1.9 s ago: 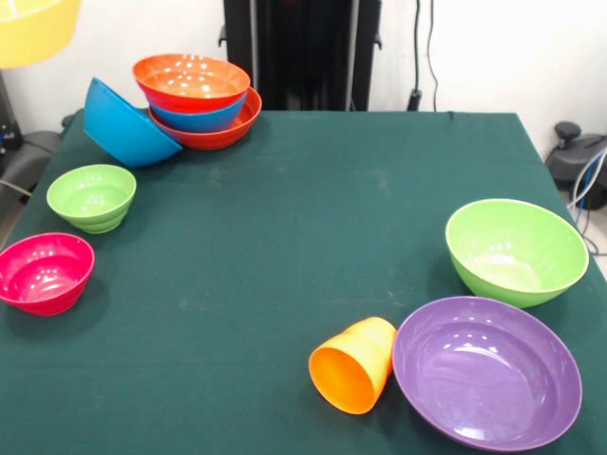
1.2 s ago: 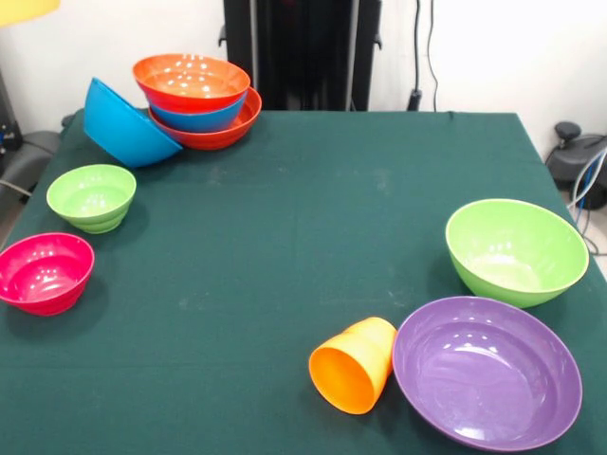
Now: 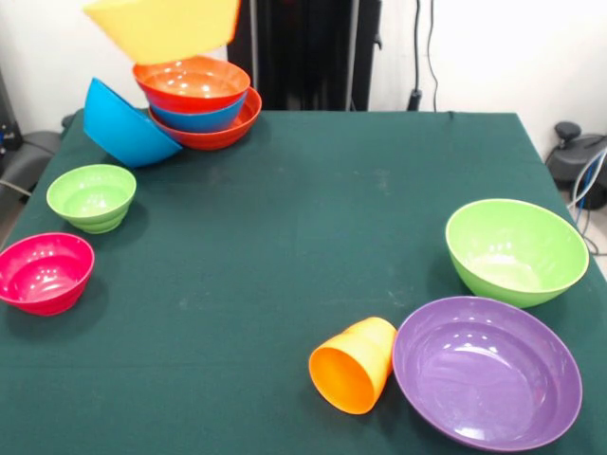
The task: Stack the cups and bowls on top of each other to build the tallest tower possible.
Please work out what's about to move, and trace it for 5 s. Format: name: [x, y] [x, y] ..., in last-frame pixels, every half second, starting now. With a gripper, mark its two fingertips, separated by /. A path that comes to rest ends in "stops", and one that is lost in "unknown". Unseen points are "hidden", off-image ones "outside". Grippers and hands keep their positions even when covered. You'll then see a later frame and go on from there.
yellow bowl: [165, 21] [195, 30] [168, 22] [164, 22] [173, 30] [186, 55] [193, 69] stops
robot gripper: outside outside outside outside outside outside outside outside outside [92, 7]/[128, 23] [37, 34]/[55, 45]

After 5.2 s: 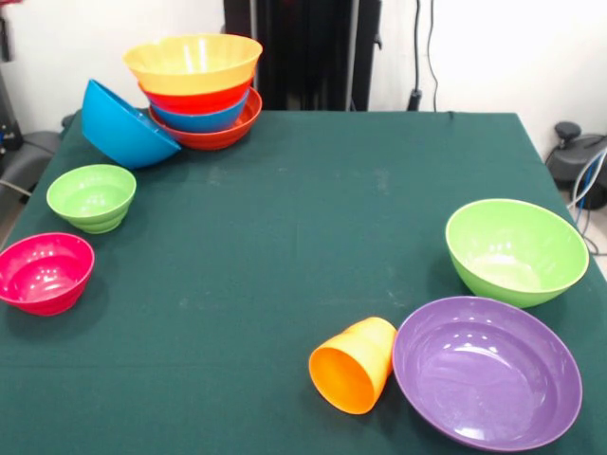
small green bowl: [92, 197] [92, 197] [92, 197] [92, 197] [92, 197] [92, 197] [92, 197] [92, 197] [92, 197] [97, 195] [101, 184]
robot gripper: [0, 52]/[7, 61] outside outside [0, 173]/[25, 173] [0, 183]/[44, 182] [5, 188]/[52, 186] [19, 150]/[68, 153] [43, 137]/[90, 140] [68, 155]/[115, 157] [95, 175]/[137, 175] [106, 186]/[147, 186]

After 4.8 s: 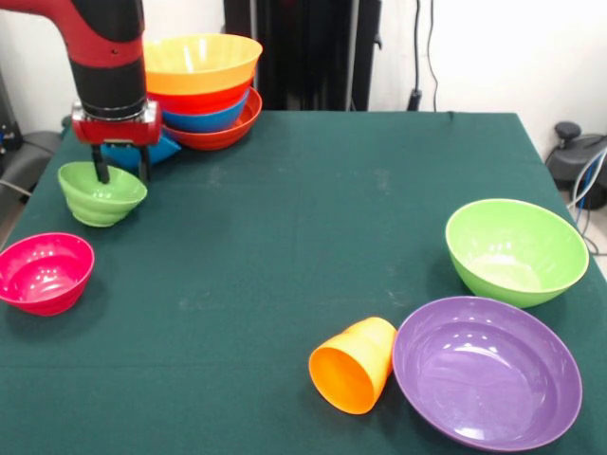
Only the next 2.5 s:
small green bowl: [101, 192] [100, 177] [96, 176] [89, 170] [65, 177] [44, 190]
large blue bowl: [124, 128] [121, 124] [113, 119] [112, 119] [106, 125] [97, 132]
robot gripper: [104, 182]/[145, 181] [108, 189]/[149, 190] [109, 189]/[144, 190] [113, 189]/[129, 190] [101, 173]/[110, 174] [56, 147]/[91, 152]

